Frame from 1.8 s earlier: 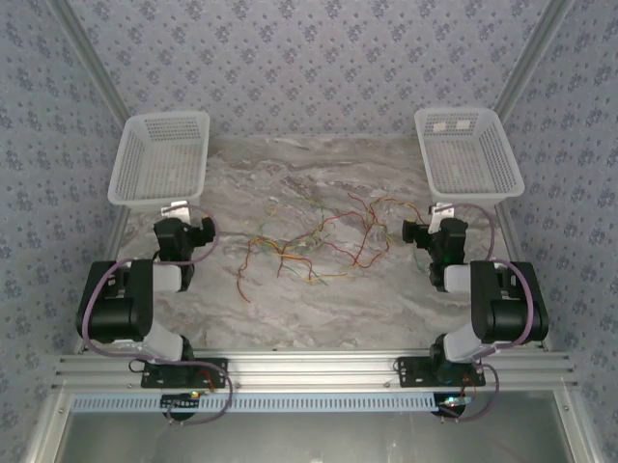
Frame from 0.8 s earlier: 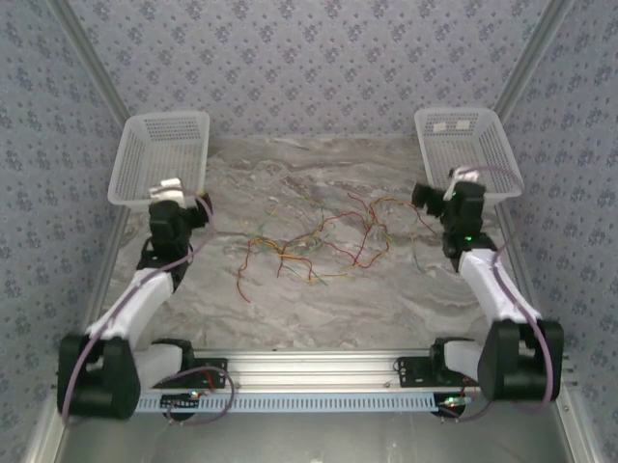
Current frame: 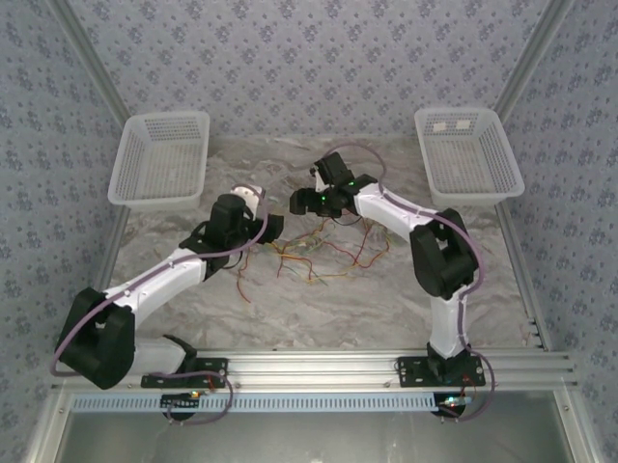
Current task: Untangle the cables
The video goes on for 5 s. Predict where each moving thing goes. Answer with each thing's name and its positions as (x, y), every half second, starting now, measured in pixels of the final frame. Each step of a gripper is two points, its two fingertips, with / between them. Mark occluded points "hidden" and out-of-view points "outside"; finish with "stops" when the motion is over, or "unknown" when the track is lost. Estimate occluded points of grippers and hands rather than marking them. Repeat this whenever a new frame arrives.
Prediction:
red cable: (338, 223) (338, 223) (337, 222) (334, 217) (330, 212) (330, 196) (330, 179) stops
yellow-green striped cable: (297, 243) (297, 243) (298, 243) (303, 243) (307, 243) (302, 237) (297, 231) stops
robot's left gripper: (252, 211)/(278, 217) (242, 213)/(269, 218) (255, 209)/(283, 216) (310, 229)/(328, 246) (315, 232)/(316, 233) (301, 203)/(301, 204) (289, 203)/(290, 204) (297, 216)/(297, 217) (301, 217)/(301, 218) stops
robot's right gripper: (295, 207)/(318, 210) (296, 212)/(298, 213) (307, 187)/(326, 189) (350, 193)/(370, 199) (361, 189)/(382, 196) (368, 186)/(390, 191) (382, 174)/(408, 173) (356, 167)/(372, 169) (326, 179)/(332, 178) (332, 169)/(346, 169) (334, 163)/(348, 169)

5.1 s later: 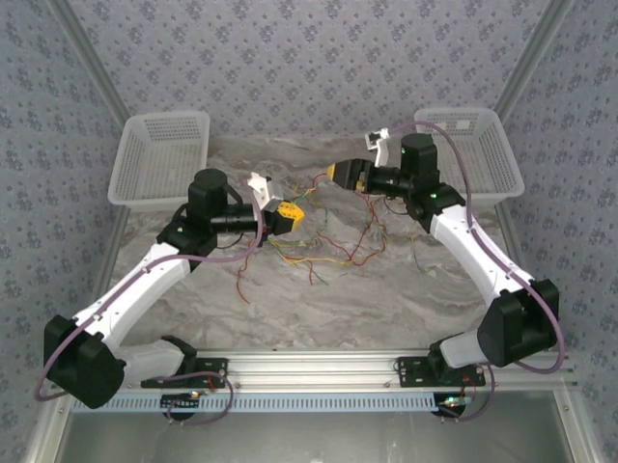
red cable: (330, 180) (339, 178) (376, 180) (407, 186) (412, 186) (383, 186) (355, 186) (353, 178) (408, 167) (467, 171) (439, 167)
yellow-green striped cable: (299, 231) (295, 217) (297, 198) (305, 188) (314, 188) (313, 204) (312, 220) (320, 228) (363, 225) (422, 223) (412, 214)
robot's left gripper: (303, 215)/(304, 216) (298, 214)/(298, 215) (265, 198)/(266, 199) (229, 189)/(230, 190) (185, 188)/(186, 188) (189, 174)/(190, 174) (251, 181)/(251, 181) (265, 183)/(286, 210) (259, 182)/(282, 203) (270, 203)/(291, 230) (265, 186)/(284, 215)
robot's right gripper: (329, 171)/(342, 173) (341, 174)/(341, 174) (393, 176)/(394, 176) (428, 177)/(428, 178) (447, 185)/(448, 186) (457, 169)/(458, 170) (366, 167)/(367, 167) (365, 162)/(366, 162) (423, 149)/(424, 150) (508, 165)/(509, 166) (456, 150)/(457, 151)

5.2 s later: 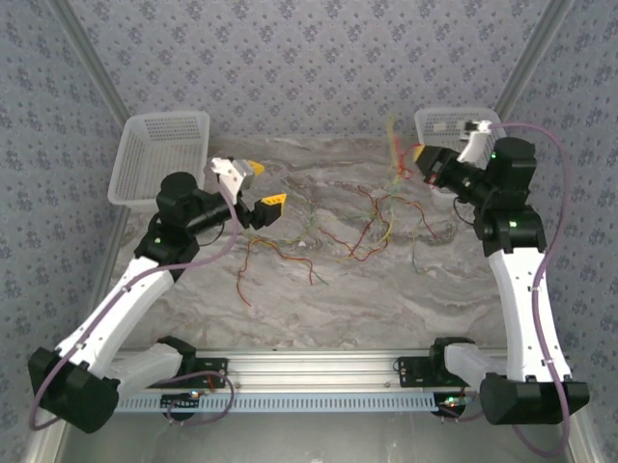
red cable: (406, 162) (343, 189) (333, 193) (329, 192) (329, 189) (329, 187) (336, 181) (341, 174) stops
yellow-green striped cable: (388, 209) (337, 220) (329, 232) (327, 237) (329, 237) (332, 237) (332, 237) (328, 238) (325, 241) stops
red-orange twisted cable: (267, 264) (266, 265) (259, 269) (255, 271) stops
robot's left gripper: (264, 170)/(285, 195) (289, 168)/(307, 191) (303, 165)/(316, 179) (298, 170)/(307, 179) (311, 182)/(324, 205) (325, 187)/(329, 194) (326, 190)/(327, 191) (328, 176)/(328, 177) stops
robot's right gripper: (417, 150)/(418, 150) (347, 185)/(347, 184) (335, 193)/(335, 193) (341, 185)/(342, 184) (339, 185)/(340, 185) (336, 186)/(337, 185) (343, 176)/(347, 174) (339, 215)/(353, 196) (329, 203)/(340, 186) (316, 191)/(329, 173) (315, 188)/(329, 169)

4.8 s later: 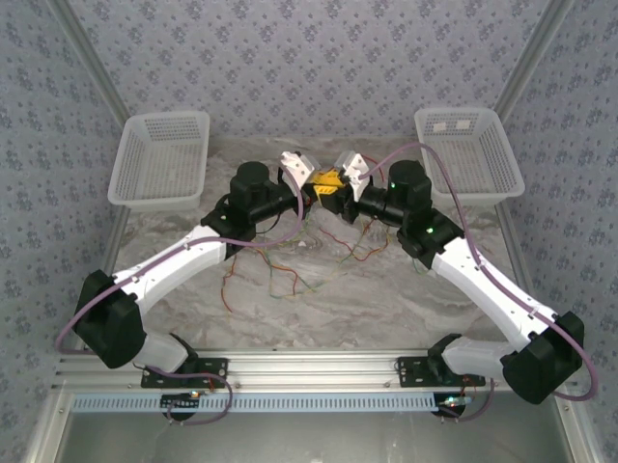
red cable: (342, 174) (340, 175) (339, 177) (339, 181) (337, 187) (338, 190) (336, 188) (340, 185) (369, 183) (374, 191) (352, 191)
yellow-green striped cable: (323, 242) (323, 243) (323, 243) (321, 248) (318, 254) (318, 255) (318, 254) (314, 251) (347, 232) (351, 228) (332, 220)
robot's left gripper: (329, 179)/(329, 179) (330, 180)/(330, 180) (330, 178)/(330, 178) (334, 188)/(334, 188) (333, 194)/(333, 195) (335, 196)/(336, 197) (333, 193)/(333, 193) (323, 188)/(323, 189) (314, 184)/(314, 184) (301, 173)/(310, 183) (333, 171)/(352, 204)
robot's right gripper: (317, 187)/(321, 179) (315, 186)/(331, 166) (324, 179)/(331, 171) (330, 182)/(343, 162) (324, 191)/(335, 164) (322, 198)/(330, 173) (320, 185)/(321, 184) (344, 190)/(344, 189) (382, 176)/(383, 176) (395, 179)/(395, 180) (366, 179)/(367, 179)

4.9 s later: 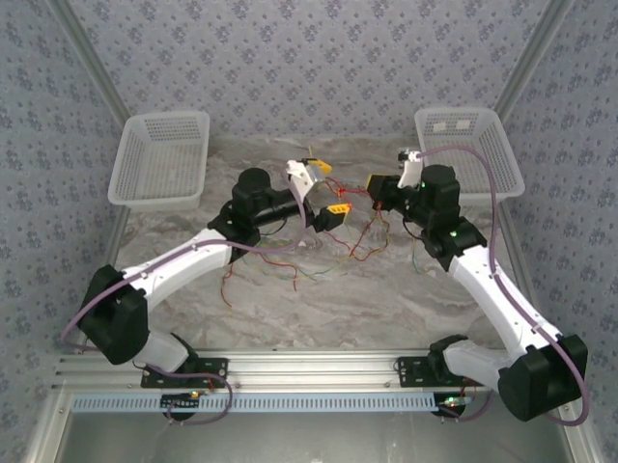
red cable: (351, 191) (353, 193) (351, 195) (343, 199) (345, 204) (359, 210) (367, 209) (365, 205) (361, 205) (358, 209) (354, 212)
yellow-green striped cable: (332, 222) (330, 213) (331, 203) (334, 199) (333, 201) (338, 197) (342, 195) (341, 191) (340, 191) (342, 194) (345, 197)
robot's left gripper: (331, 170)/(349, 203) (332, 172)/(333, 173) (314, 189)/(314, 190) (300, 190)/(300, 191) (278, 177)/(297, 193) (320, 198)/(337, 222) (323, 204)/(339, 227) (290, 196)/(309, 222) (307, 196)/(328, 221) (325, 194)/(326, 195) (315, 193)/(316, 194)
robot's right gripper: (369, 177)/(370, 177) (368, 181)/(368, 181) (411, 189)/(412, 189) (405, 190)/(406, 190) (403, 184)/(403, 184) (404, 183)/(404, 183) (413, 182)/(413, 182) (422, 181)/(422, 181) (415, 181)/(415, 181) (413, 188)/(413, 189) (427, 170)/(449, 181)

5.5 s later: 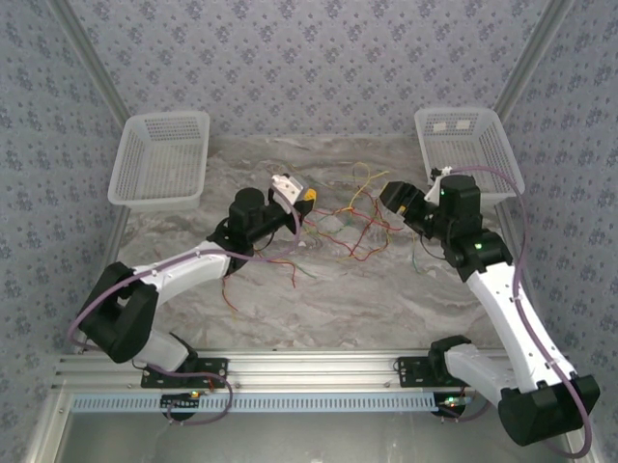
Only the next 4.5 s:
red cable: (351, 215) (345, 217) (340, 219) (335, 218) (328, 215) (315, 212) (301, 209) (269, 192) (230, 199) (217, 166)
yellow-green striped cable: (348, 200) (345, 202) (343, 204) (333, 201) (324, 198) (329, 198) (333, 198) (381, 185) (425, 169) (362, 150)
green cable: (295, 225) (295, 225) (295, 225) (295, 225) (295, 225) (294, 226) (294, 227) (293, 235) (293, 249) (292, 250)
robot's left gripper: (314, 193)/(315, 194) (317, 192)/(318, 193) (312, 193)/(313, 194) (295, 189)/(296, 190) (298, 191)/(299, 192) (292, 190)/(293, 191) (257, 186)/(258, 187) (211, 174)/(213, 174) (170, 182)/(171, 181) (182, 167)/(183, 167)
robot's right gripper: (383, 191)/(400, 206) (354, 194)/(370, 206) (367, 195)/(367, 196) (374, 183)/(388, 197) (337, 184)/(354, 199) (349, 185)/(349, 185) (405, 179)/(406, 179) (480, 172)/(480, 172) (593, 133)/(593, 134) (489, 149)/(489, 150)

